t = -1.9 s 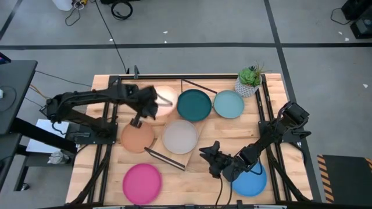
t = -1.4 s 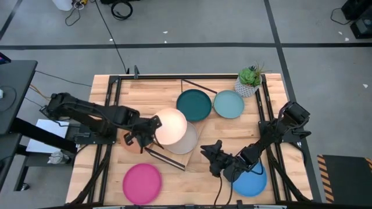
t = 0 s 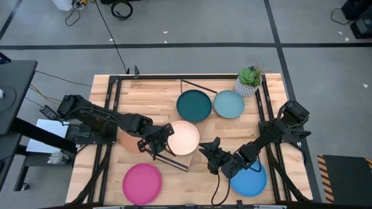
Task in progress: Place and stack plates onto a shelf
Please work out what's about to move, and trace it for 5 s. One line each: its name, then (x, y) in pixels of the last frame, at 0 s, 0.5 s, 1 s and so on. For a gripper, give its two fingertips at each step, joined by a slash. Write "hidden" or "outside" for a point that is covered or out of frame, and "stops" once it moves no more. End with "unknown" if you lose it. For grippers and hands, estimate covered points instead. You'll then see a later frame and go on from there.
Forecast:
terracotta plate: (137, 136) (137, 136) (137, 136) (137, 136) (137, 136) (137, 136) (137, 136) (139, 130) (141, 122) (158, 124) (177, 131)
robot's left gripper: (165, 142)/(163, 142) (166, 136)/(165, 137) (161, 137)/(160, 138) (146, 138)/(146, 139) (132, 147)/(132, 148) (137, 150)/(137, 154) (137, 150)/(137, 154) (136, 152)/(136, 153) (135, 146)/(135, 146) (166, 135)/(166, 135) (178, 148)/(178, 149)
robot's right gripper: (199, 149)/(199, 144) (195, 154)/(194, 148) (187, 151)/(186, 144) (187, 146)/(186, 140) (199, 142)/(199, 135) (200, 157)/(199, 150) (200, 157)/(199, 150) (200, 158)/(199, 152) (200, 158)/(199, 152) (204, 149)/(205, 142) (209, 150)/(209, 143)

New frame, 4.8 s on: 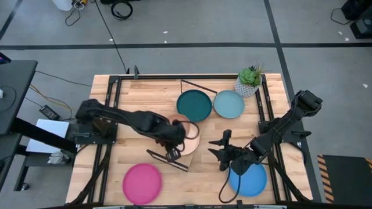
terracotta plate: (175, 128) (180, 135) stops
robot's left gripper: (176, 145)/(176, 145) (178, 151)/(178, 152) (176, 155)/(176, 156) (176, 153)/(174, 157) (177, 152)/(176, 157) (159, 171)/(157, 175) (150, 178)/(149, 181) (149, 180)/(148, 183) (149, 191)/(148, 194) (151, 200)/(151, 204) (156, 197)/(156, 204)
robot's right gripper: (208, 148)/(209, 142) (209, 150)/(209, 144) (208, 151)/(209, 145) (208, 152)/(208, 146) (206, 151)/(207, 145) (187, 154)/(186, 147) (173, 153)/(171, 147) (175, 149)/(172, 143) (185, 146)/(183, 140) (194, 141)/(194, 134) (195, 141)/(194, 134)

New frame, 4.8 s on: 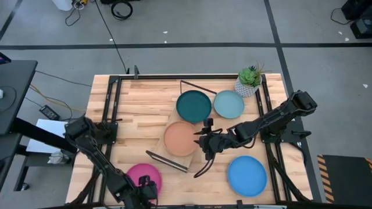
magenta plate: (142, 184) (143, 183) (147, 178) (150, 197) (175, 160) (184, 133) (187, 121) (189, 121) (189, 118) (192, 112) (194, 105)
robot's left gripper: (154, 198)/(154, 206) (155, 195)/(156, 202) (150, 200)/(151, 200) outside (162, 183)/(162, 184) (174, 139)/(174, 140) (176, 136)/(176, 137) (176, 136)/(175, 137) (178, 124)/(176, 131) (167, 131)/(166, 136) (152, 119)/(152, 124)
robot's right gripper: (194, 141)/(194, 134) (196, 141)/(196, 134) (196, 140)/(196, 134) (198, 144)/(197, 137) (205, 143)/(205, 136) (206, 141)/(206, 135) (196, 135)/(194, 128) (193, 129)/(193, 126) (196, 127)/(196, 124) (195, 118)/(195, 115) (197, 112)/(196, 109)

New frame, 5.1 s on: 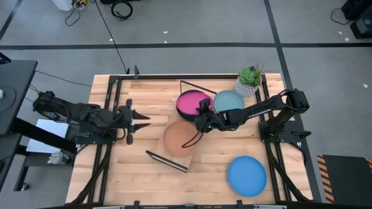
light teal plate: (228, 104) (228, 104) (228, 104) (228, 104) (228, 104) (228, 104) (228, 104) (227, 112) (220, 127) (200, 137) (180, 138)
robot's left gripper: (150, 119)/(151, 124) (149, 117)/(150, 122) (149, 119)/(150, 124) (151, 118)/(151, 122) (151, 122)/(151, 126) (148, 130)/(148, 134) (147, 132)/(147, 137) (146, 137)/(145, 141) (145, 138)/(145, 143) (147, 131)/(147, 135) (146, 133)/(146, 137)
robot's right gripper: (197, 112)/(196, 109) (196, 122)/(194, 115) (197, 120)/(197, 113) (188, 119)/(188, 112) (192, 118)/(192, 112) (218, 123)/(220, 117) (224, 118)/(226, 114) (225, 124)/(225, 123) (224, 140)/(224, 139) (202, 158)/(201, 158) (191, 154)/(190, 153)

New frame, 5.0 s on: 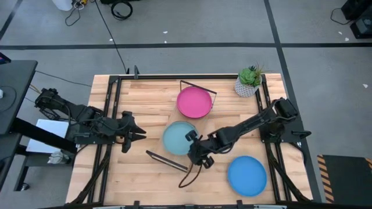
blue plate: (247, 176) (247, 176) (247, 176) (247, 176) (247, 176) (245, 175) (234, 165) (227, 147) (220, 142) (210, 137) (201, 125)
robot's left gripper: (146, 133)/(146, 137) (146, 133)/(146, 137) (146, 134)/(146, 138) (144, 139)/(143, 144) (145, 136)/(144, 141) (145, 136)/(144, 140) (154, 131)/(153, 136) (154, 133)/(154, 138) (155, 132)/(154, 137) (155, 125)/(155, 130) (156, 119)/(157, 124)
robot's right gripper: (191, 154)/(190, 153) (195, 157)/(194, 154) (191, 152)/(190, 149) (212, 166)/(211, 163) (234, 166)/(231, 159) (233, 163)/(230, 157) (223, 149)/(223, 149) (218, 134)/(217, 134) (211, 127)/(211, 127) (201, 121)/(201, 121) (192, 113)/(192, 113)

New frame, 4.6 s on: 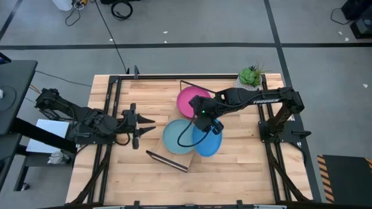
blue plate: (207, 136) (199, 121) (193, 110) (192, 109) (191, 110) (190, 112) (189, 113) (187, 109) (189, 104) (194, 104) (194, 102)
robot's left gripper: (155, 122)/(156, 127) (157, 120)/(157, 124) (163, 118)/(163, 123) (171, 112)/(170, 115) (176, 114)/(174, 117) (177, 115)/(175, 116) (176, 118)/(175, 119) (176, 120)/(175, 123) (178, 112)/(177, 115) (185, 109)/(184, 111) (180, 103)/(181, 109)
robot's right gripper: (197, 121)/(197, 121) (189, 108)/(189, 108) (188, 90)/(188, 90) (194, 91)/(194, 91) (196, 93)/(196, 93) (195, 97)/(195, 96) (193, 91)/(193, 90) (194, 73)/(194, 71) (195, 84)/(195, 82) (196, 87)/(196, 86) (200, 101)/(200, 100)

